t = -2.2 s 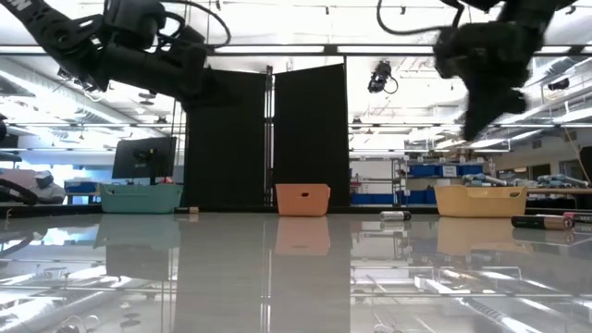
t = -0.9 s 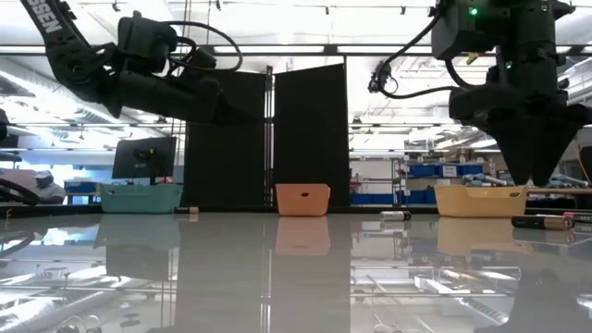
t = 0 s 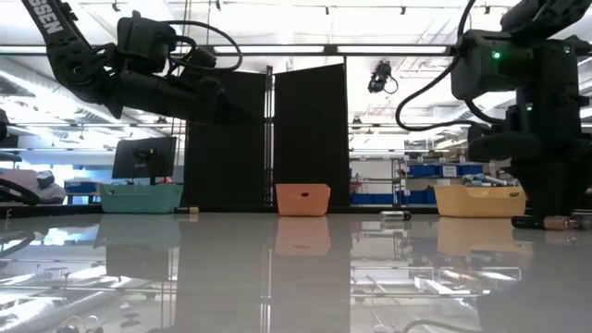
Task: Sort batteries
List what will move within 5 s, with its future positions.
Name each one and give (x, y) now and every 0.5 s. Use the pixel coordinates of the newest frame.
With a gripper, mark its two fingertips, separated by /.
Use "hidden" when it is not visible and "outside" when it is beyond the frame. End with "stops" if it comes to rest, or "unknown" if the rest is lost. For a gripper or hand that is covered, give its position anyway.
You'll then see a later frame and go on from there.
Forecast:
slim blue battery: (554, 218) (522, 199) (491, 180) (469, 171) (475, 188) hidden hidden hidden hidden hidden hidden
robot's left gripper: (258, 119)/(259, 119) (258, 119)/(259, 119) (258, 118)/(259, 118) (258, 118)/(259, 118) (258, 118)/(259, 118) (258, 119)/(259, 118) (258, 119)/(259, 118) (258, 120)/(258, 120) (261, 124)/(262, 124) (229, 143)/(229, 143) (199, 176)/(200, 176)
robot's right gripper: (549, 227)/(563, 226) (513, 205)/(518, 205) (445, 140)/(449, 139) (466, 170)/(471, 168) (467, 189)/(472, 188) (468, 200)/(472, 199) (460, 201)/(469, 200) (439, 169)/(448, 167) (402, 166)/(403, 166) (383, 142)/(383, 142) (385, 138)/(385, 138)

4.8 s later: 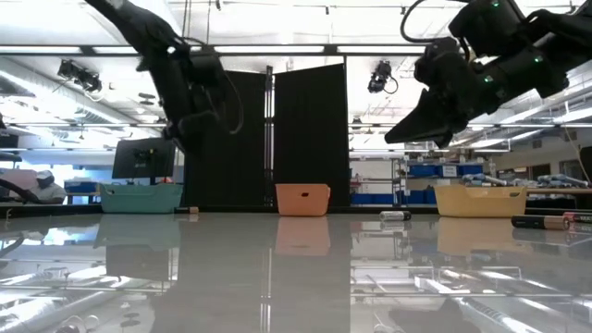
black and copper battery: (187, 210) (187, 210) (187, 210) (186, 210) (190, 206) (192, 156) (157, 163) hidden hidden hidden hidden
robot's left gripper: (201, 168)/(201, 168) (200, 190)/(200, 191) (194, 202)/(196, 204) (190, 210)/(191, 213) (192, 211)/(192, 212) (211, 156)/(212, 157) (166, 158)/(168, 159) (151, 186)/(153, 187) (152, 200)/(154, 201) (156, 184)/(162, 188) (212, 140)/(213, 140)
robot's right gripper: (386, 140)/(386, 140) (385, 138)/(385, 138) (387, 135)/(387, 136) (386, 133)/(386, 134) (386, 133)/(386, 133) (386, 133)/(386, 133) (387, 132)/(386, 132) (386, 132)/(386, 133) (386, 132)/(386, 133) (386, 132)/(386, 133) (444, 172)/(444, 173)

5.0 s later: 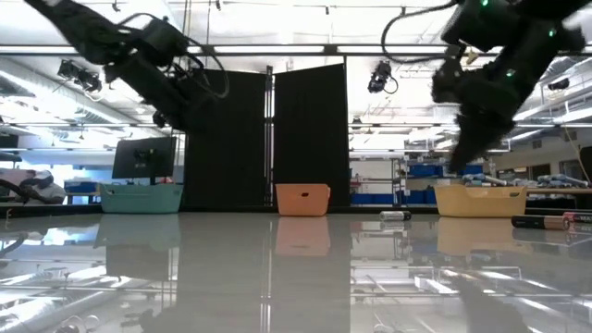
black and pink battery: (580, 217) (580, 217) (580, 217) (580, 217) (579, 217) (531, 200) (441, 172) (336, 151) (317, 164) hidden hidden
robot's left gripper: (212, 140)/(213, 140) (224, 128)/(225, 128) (227, 126)/(227, 126) (227, 126)/(228, 126) (227, 126)/(227, 126) (228, 126)/(228, 126) (242, 112)/(242, 112) (250, 113)/(251, 112) stops
robot's right gripper: (444, 172)/(444, 173) (542, 188)/(546, 187) (553, 202)/(563, 198) (571, 216)/(581, 210) (573, 224)/(582, 220) (566, 220)/(569, 218) (425, 161)/(427, 164) (328, 141)/(331, 143) (311, 163)/(313, 162) (307, 191)/(307, 191) (301, 190)/(302, 190)

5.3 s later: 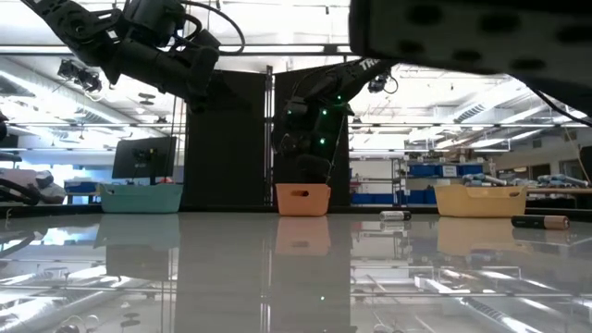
robot's left gripper: (252, 109)/(252, 108) (252, 109)/(252, 108) (252, 109)/(252, 108) (252, 108)/(253, 107) (253, 108)/(253, 107) (270, 109)/(271, 108) (268, 100)/(268, 99) (249, 105)/(249, 104) (228, 77)/(228, 76) (216, 107)/(215, 106) (225, 88)/(224, 87)
robot's right gripper: (307, 200)/(308, 200) (306, 202)/(307, 201) (304, 178)/(306, 178) (298, 146)/(298, 146) (333, 155)/(333, 155) (367, 153)/(367, 153) (373, 168)/(373, 168) (368, 161)/(368, 162) (354, 138)/(354, 139) (382, 142)/(381, 142) (466, 150)/(465, 150)

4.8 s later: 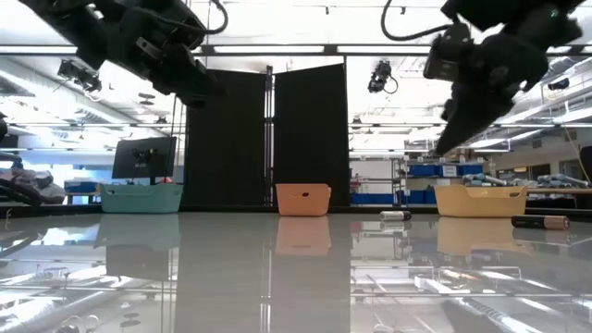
black and copper battery: (540, 222) (540, 222) (540, 222) (537, 222) (534, 222) (493, 210) (441, 195) (407, 132) (397, 77) (400, 49) (400, 47)
robot's left gripper: (225, 95)/(224, 94) (212, 66)/(212, 66) (183, 55)/(182, 55) (183, 56)/(182, 56) (192, 73)/(191, 72) (200, 87)/(199, 86) (225, 91)/(225, 90) (264, 83)/(264, 82) (335, 59)/(333, 51) (377, 50)/(375, 33) (397, 49)/(397, 31)
robot's right gripper: (436, 153)/(436, 153) (514, 158)/(516, 162) (566, 184)/(575, 190) (567, 230)/(574, 230) (554, 230)/(557, 229) (552, 227)/(551, 227) (452, 207)/(452, 210) (408, 145)/(409, 148) (396, 88)/(395, 92) (397, 61)/(396, 64) (397, 60)/(396, 63)

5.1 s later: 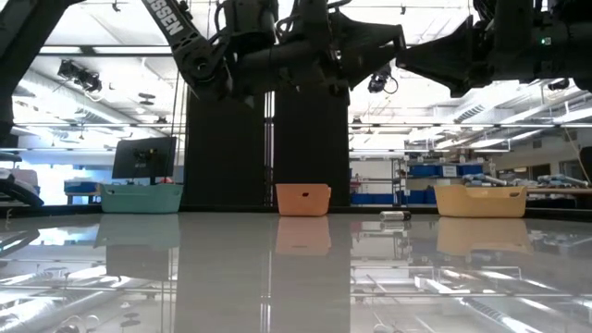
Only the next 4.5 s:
black and copper battery: (400, 46) (400, 46) (401, 45) (395, 47) (385, 51) (327, 58) (271, 87) (237, 112) (212, 130) (183, 112)
robot's left gripper: (398, 48)/(398, 30) (407, 36)/(407, 17) (410, 29)/(410, 19) (409, 29)/(409, 24) (395, 33)/(394, 28) (339, 46)/(337, 42) (284, 75)/(282, 71) (248, 114)/(246, 111) (232, 118)/(230, 116) (203, 91)/(201, 88)
robot's right gripper: (397, 60)/(396, 63) (397, 60)/(396, 63) (397, 60)/(396, 63) (396, 65)/(396, 73) (401, 103)/(402, 106) (388, 118)/(388, 118) (322, 119)/(322, 119) (279, 121)/(279, 121) (264, 131)/(264, 131) (265, 134)/(265, 134)

